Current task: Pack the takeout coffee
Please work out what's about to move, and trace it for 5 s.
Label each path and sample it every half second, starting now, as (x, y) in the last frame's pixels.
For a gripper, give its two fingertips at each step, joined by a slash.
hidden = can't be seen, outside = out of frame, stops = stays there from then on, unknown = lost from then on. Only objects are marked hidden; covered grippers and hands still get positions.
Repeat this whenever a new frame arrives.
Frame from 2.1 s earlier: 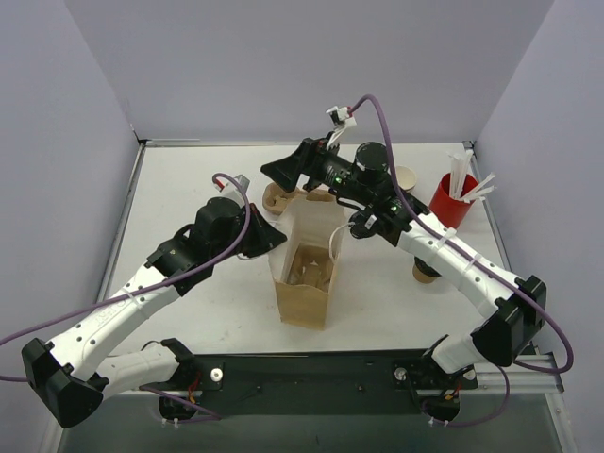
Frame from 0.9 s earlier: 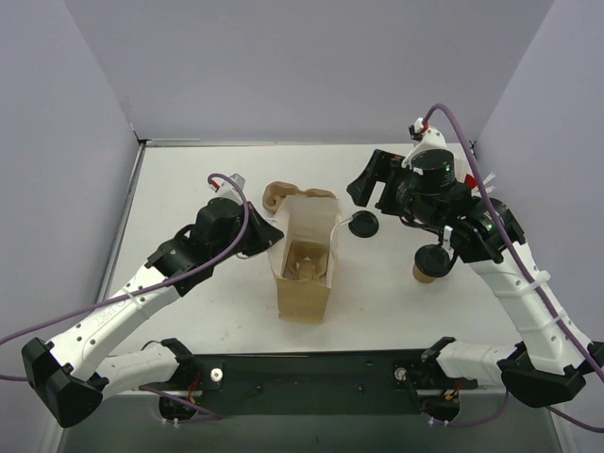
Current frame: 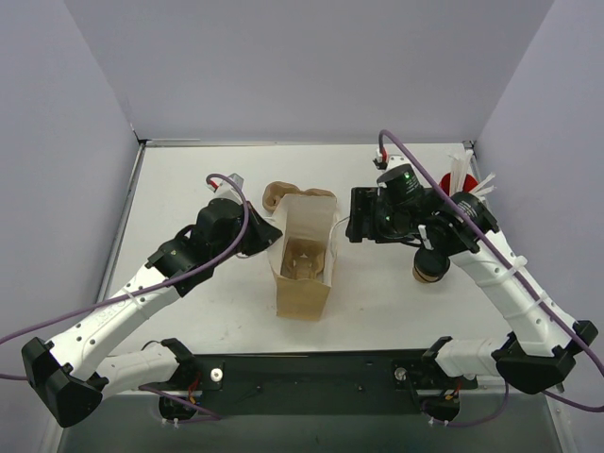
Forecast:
brown pulp cup carrier: (304, 273) (305, 275) (308, 276) (311, 276) (314, 279) (315, 280) (309, 277) (308, 270) (303, 270) (308, 275) (310, 275)
robot's right gripper: (348, 232)/(376, 231) (335, 237)/(362, 236) (331, 239)/(339, 239) (333, 234)/(333, 234) (331, 234)/(331, 234) (332, 233)/(332, 233) (328, 239)/(328, 239) (324, 223)/(324, 223) (320, 225)/(320, 225) (321, 238)/(326, 237) (320, 223)/(339, 221)

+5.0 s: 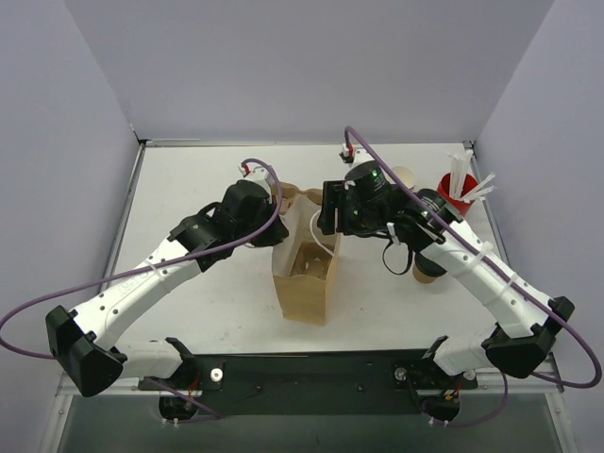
brown paper bag: (307, 260) (298, 256) (290, 251) (283, 247) (285, 249) (289, 250) stops
brown pulp cup carrier: (310, 275) (298, 271) (286, 266) (276, 262) (279, 263) (283, 264) stops
robot's left gripper: (287, 232)/(287, 232) (280, 228)/(280, 228) (269, 224)/(269, 224) (262, 221)/(262, 221) (265, 223)/(265, 223) (268, 222)/(268, 222) stops
robot's right gripper: (319, 223)/(339, 221) (343, 222)/(364, 221) (372, 220)/(397, 221) (402, 238)/(431, 248) (417, 243)/(444, 258) (419, 246)/(447, 261) (418, 249)/(446, 263) stops

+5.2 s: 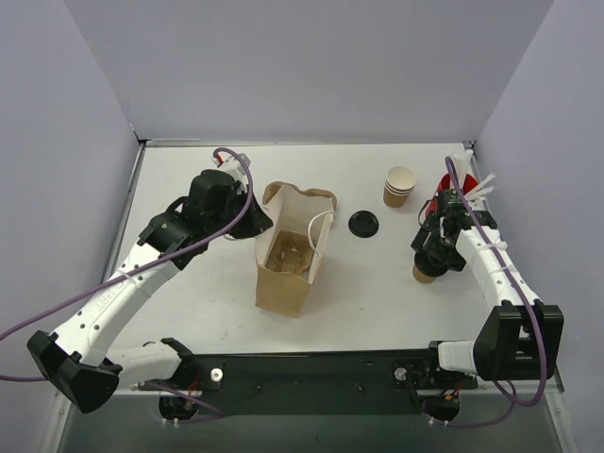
brown paper bag: (291, 250) (297, 255) (303, 249) (309, 249) (314, 248) (322, 244) (339, 234) (341, 235) stops
coffee cup with black lid: (429, 264) (428, 260) (409, 218) (393, 190) (374, 171) (354, 189) (354, 210) (349, 222) (344, 235) (343, 239) (343, 240)
brown pulp cup carrier: (287, 265) (295, 271) (302, 264) (304, 262) (307, 260) (315, 257) (332, 249) hidden hidden hidden hidden
robot's left gripper: (271, 222)/(271, 222) (275, 227)/(275, 227) (281, 217)/(281, 217) (291, 216)/(291, 216) (307, 216)/(307, 216) (310, 211)/(310, 211) (319, 202)/(319, 202) (317, 210)/(317, 210) stops
robot's right gripper: (421, 253)/(444, 265) (419, 248)/(442, 259) (400, 205)/(426, 214) (398, 180)/(423, 189) (372, 160)/(397, 169) (345, 183)/(370, 189) (345, 201)/(372, 205) (337, 216)/(364, 216) (331, 233)/(357, 231) (332, 239)/(358, 236) (331, 241)/(357, 238)

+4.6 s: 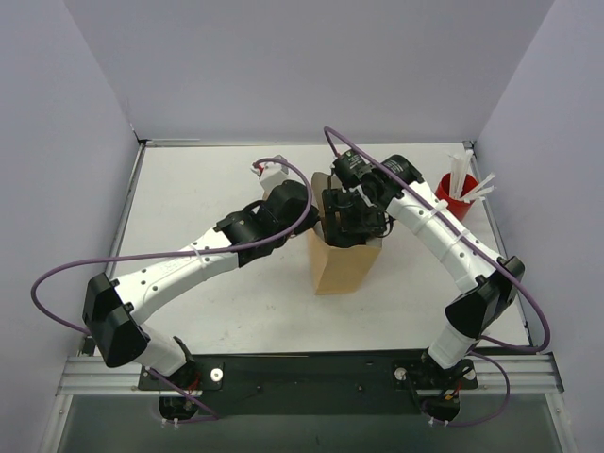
robot's right gripper: (332, 240)/(358, 237) (331, 242)/(357, 239) (332, 245)/(357, 241) (332, 251)/(357, 246) (333, 255)/(357, 251) stops

